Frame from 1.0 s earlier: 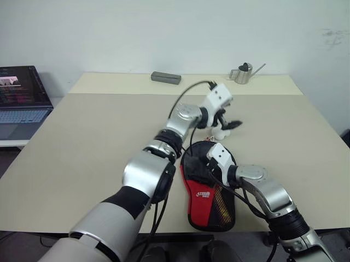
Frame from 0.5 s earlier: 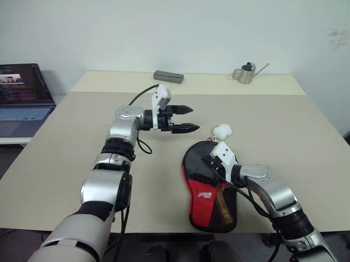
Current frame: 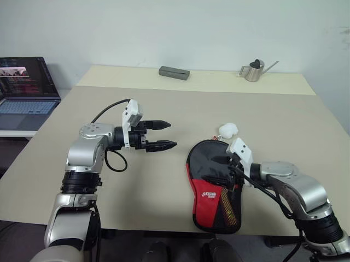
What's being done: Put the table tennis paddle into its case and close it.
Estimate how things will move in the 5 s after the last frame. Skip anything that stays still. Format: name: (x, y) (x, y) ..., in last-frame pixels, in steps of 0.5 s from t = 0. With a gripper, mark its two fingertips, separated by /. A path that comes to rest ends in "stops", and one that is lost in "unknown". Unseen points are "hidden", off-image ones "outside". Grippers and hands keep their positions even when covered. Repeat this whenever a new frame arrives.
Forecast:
white plush zipper charm: (229, 130) (229, 130) (230, 131) (231, 131) (231, 131) (230, 131) (228, 133) (227, 133) (227, 133) (242, 131) (258, 143)
left gripper: (171, 125)/(178, 144) (189, 140)/(191, 163) (211, 155)/(211, 177) (220, 162)/(220, 185) (220, 162)/(220, 186) (219, 162)/(220, 186) (219, 162)/(220, 186) (219, 162)/(220, 186) (219, 163)/(220, 186) stops
right gripper: (211, 159)/(201, 177) (247, 147)/(236, 165) (254, 144)/(243, 162) (254, 120)/(241, 137) (237, 113)/(223, 125) (235, 121)/(224, 128) (225, 128)/(219, 132) (224, 129)/(220, 132) (226, 128)/(222, 131) (242, 127)/(238, 129) (258, 137)/(253, 141)

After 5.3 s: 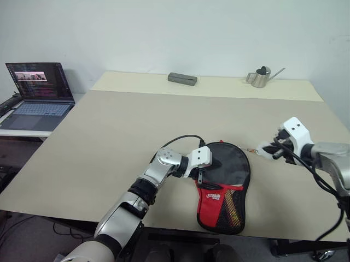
red and black paddle case: (222, 187) (223, 188) (225, 191) (227, 193) (228, 195) (226, 194) (226, 194) (227, 194) (226, 193) (225, 192) (224, 192)
white plush zipper charm: (267, 150) (276, 189) (276, 221) (275, 239) (270, 250) (266, 253) (262, 259) (251, 258) hidden (227, 249) (230, 247)
left gripper: (223, 165)/(223, 188) (223, 166)/(223, 189) (225, 168)/(225, 191) (227, 170)/(227, 194) (227, 171)/(227, 195) (225, 171)/(225, 194) (226, 171)/(226, 195) (226, 171)/(227, 195) (225, 171)/(225, 194) (211, 164)/(213, 188) (186, 152)/(191, 176)
right gripper: (268, 144)/(262, 148) (275, 180)/(270, 186) (275, 210)/(270, 218) (274, 228)/(269, 237) (269, 238)/(265, 248) (265, 242)/(262, 252) (262, 252)/(259, 261) (249, 251)/(250, 261) (248, 224)/(252, 236) (260, 168)/(257, 183) (269, 149)/(264, 160)

